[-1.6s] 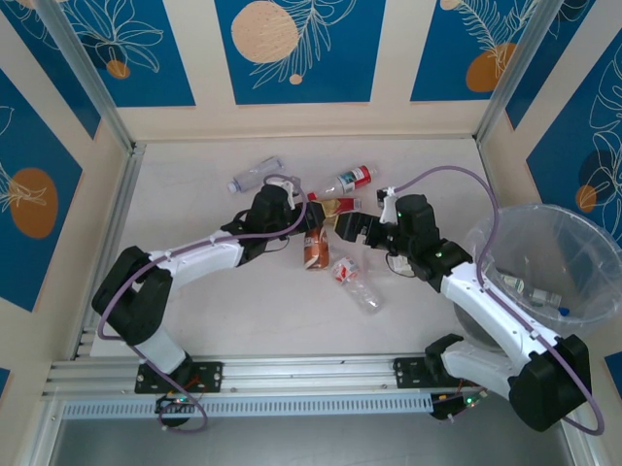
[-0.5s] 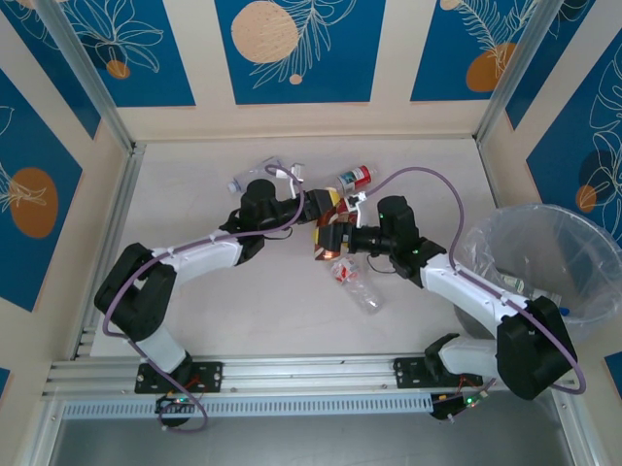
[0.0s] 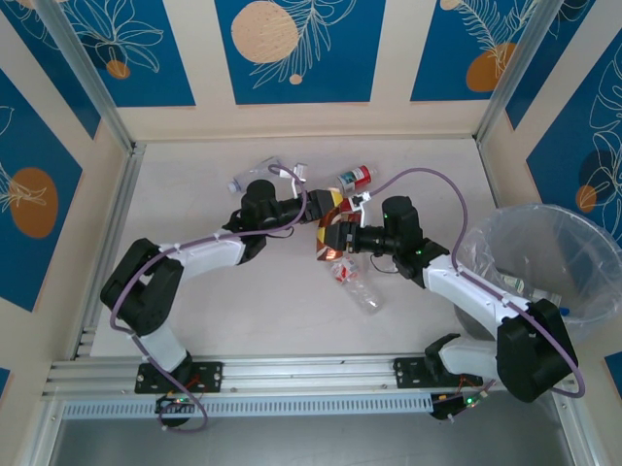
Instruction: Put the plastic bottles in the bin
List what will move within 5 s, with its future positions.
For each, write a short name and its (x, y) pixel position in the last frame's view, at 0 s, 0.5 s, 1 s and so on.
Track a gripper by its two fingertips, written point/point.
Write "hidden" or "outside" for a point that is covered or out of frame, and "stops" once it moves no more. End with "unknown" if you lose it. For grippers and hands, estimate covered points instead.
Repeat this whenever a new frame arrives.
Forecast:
brown tea bottle: (331, 227) (332, 227) (332, 227) (333, 225) (339, 215) (354, 197) (426, 200) (507, 217) (569, 250) (556, 250) (535, 250)
robot's left gripper: (336, 200)/(340, 198) (335, 202)/(344, 198) (333, 205)/(346, 199) (294, 194)/(312, 188) (265, 210)/(289, 197) (256, 221)/(282, 206) (257, 226)/(283, 211) (260, 227)/(286, 212) (268, 226)/(293, 211) stops
robot's right gripper: (319, 233)/(328, 233) (319, 234)/(328, 233) (319, 234)/(328, 233) (320, 233)/(330, 231) (323, 226)/(334, 223) (342, 204)/(357, 201) (404, 201)/(424, 199) (488, 219)/(513, 223) (551, 257)/(575, 268) (536, 248)/(560, 258) (526, 246)/(551, 254)

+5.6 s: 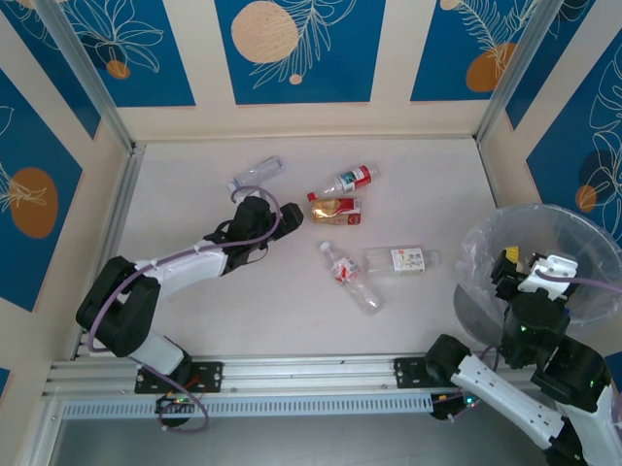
brown tea bottle: (531, 270) (520, 263) (536, 272) stops
clear white-capped bottle with red and white label: (352, 279) (352, 279) (352, 279) (352, 279) (352, 279) (352, 279) (352, 279) (352, 279) (351, 276) (351, 268) (363, 255)
robot's left gripper: (271, 228)/(296, 213) (272, 229)/(297, 215) (272, 229)/(297, 214) (272, 229)/(297, 215) (267, 233)/(292, 217) (256, 239)/(281, 221) (245, 242)/(269, 223) stops
robot's right gripper: (518, 248)/(556, 261) (507, 239)/(552, 252) (470, 214)/(517, 224) (420, 215)/(465, 214) (349, 245)/(384, 236) (318, 262)/(349, 249) (316, 268)/(341, 252) (312, 263)/(330, 247) (321, 257)/(329, 250) (318, 237)/(325, 231) (331, 215)/(340, 210)

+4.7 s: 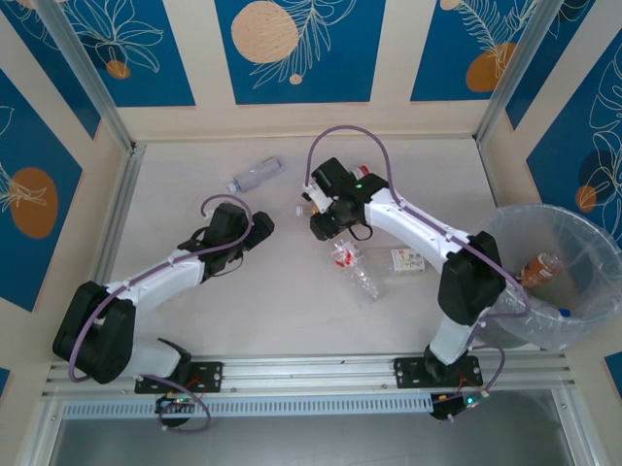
clear white-capped bottle with red and white label: (352, 264) (370, 249) (400, 234) (435, 214) (480, 199) (527, 201) hidden hidden hidden hidden (537, 282)
robot's left gripper: (241, 242)/(266, 224) (241, 240)/(266, 221) (252, 238)/(276, 220) (263, 235)/(285, 217) (267, 235)/(290, 218) (275, 233)/(296, 216) (276, 232)/(297, 215) (276, 230)/(298, 215) (277, 229)/(300, 214) stops
robot's right gripper: (320, 230)/(329, 224) (344, 203)/(354, 198) (386, 184)/(397, 180) (444, 165)/(459, 164) (494, 135)/(514, 134) (552, 143)/(577, 143) (553, 166)/(575, 169) (569, 207)/(585, 214) (553, 247)/(564, 257) (548, 249)/(566, 265) (531, 241)/(570, 274)

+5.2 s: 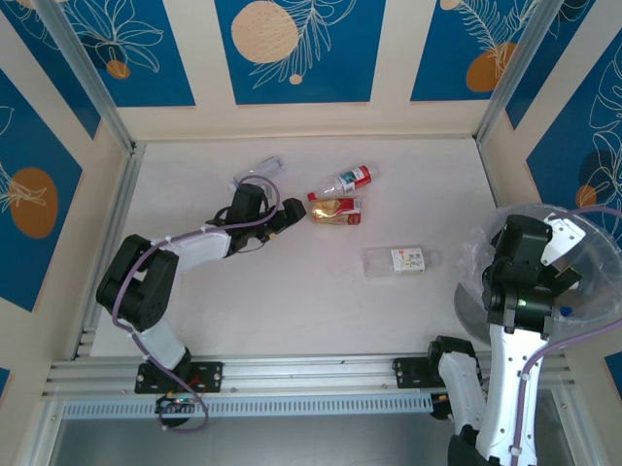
square clear bottle with white label: (400, 260) (400, 260) (400, 260) (400, 260) (400, 260) (400, 260) (400, 260) (401, 261) (401, 262) (399, 254) (395, 239)
robot's left gripper: (280, 226)/(302, 211) (292, 221)/(318, 213) (325, 219)/(351, 226) (295, 218)/(324, 220) (254, 220)/(286, 213) (244, 228)/(275, 218) (242, 231)/(273, 221) (271, 223)/(299, 227) stops
robot's right gripper: (525, 233)/(565, 266) (497, 211)/(537, 240) (458, 192)/(489, 215) (380, 188)/(418, 198) (376, 199)/(407, 223) (380, 224)/(397, 256) (382, 238)/(395, 269) (387, 243)/(396, 274) (391, 253)/(396, 280) (392, 258)/(396, 278) (383, 248)/(392, 267)

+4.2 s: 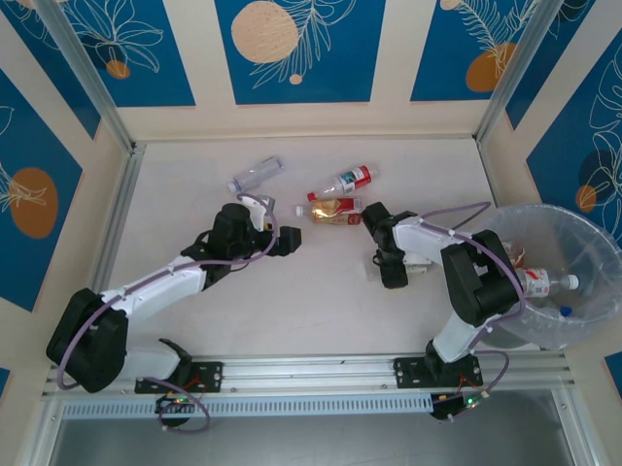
square clear bottle with white label: (401, 262) (398, 248) (394, 234) (390, 219) (389, 195) (422, 183) (476, 184) (532, 193) (562, 226) (537, 262) (535, 267)
robot's left gripper: (271, 227)/(299, 232) (272, 227)/(300, 231) (272, 227)/(300, 230) (268, 226)/(296, 227) (266, 226)/(295, 225) (269, 223)/(297, 221) (274, 225)/(302, 221) (276, 222)/(303, 220) (281, 223)/(307, 220) (284, 222)/(310, 219) (288, 216)/(314, 211)
robot's right gripper: (392, 254)/(396, 280) (388, 254)/(395, 274) (382, 246)/(391, 265) (373, 219)/(390, 234) (369, 199)/(392, 205) (396, 188)/(420, 188) (442, 193)/(471, 195) (507, 203)/(539, 215) (540, 234)/(566, 255) (530, 232)/(566, 268) (503, 219)/(538, 251)

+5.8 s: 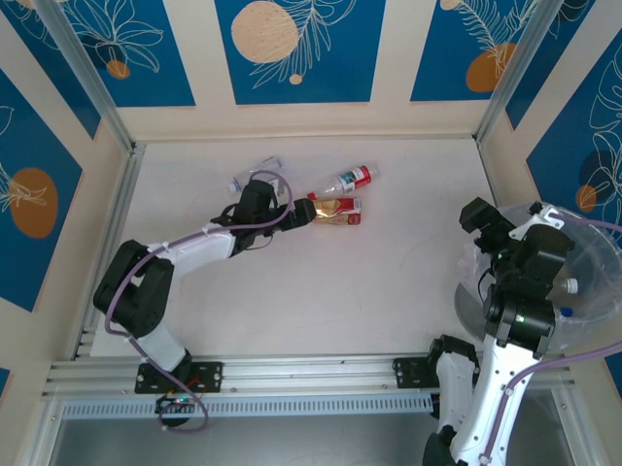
gold and red bottle: (330, 211) (330, 211) (330, 211) (330, 215) (329, 225) (328, 227) (323, 228) (313, 235) (312, 238) (317, 237) (318, 237)
robot's left gripper: (286, 218)/(312, 210) (287, 218)/(310, 199) (300, 218)/(310, 193) (306, 217)/(312, 199) (307, 213)/(310, 206) (310, 204)/(315, 199) (312, 198)/(317, 195) (305, 200)/(309, 198) (308, 198)/(311, 197) (314, 196)/(316, 196) (315, 196)/(317, 196)
robot's right gripper: (479, 202)/(511, 228) (434, 193)/(463, 198) (367, 214)/(393, 204) (363, 214)/(393, 202) (367, 215)/(397, 203) (354, 220)/(384, 209) (323, 230)/(353, 219) (329, 226)/(359, 215) (312, 241)/(334, 226) (299, 234)/(317, 222) (300, 232)/(312, 224)

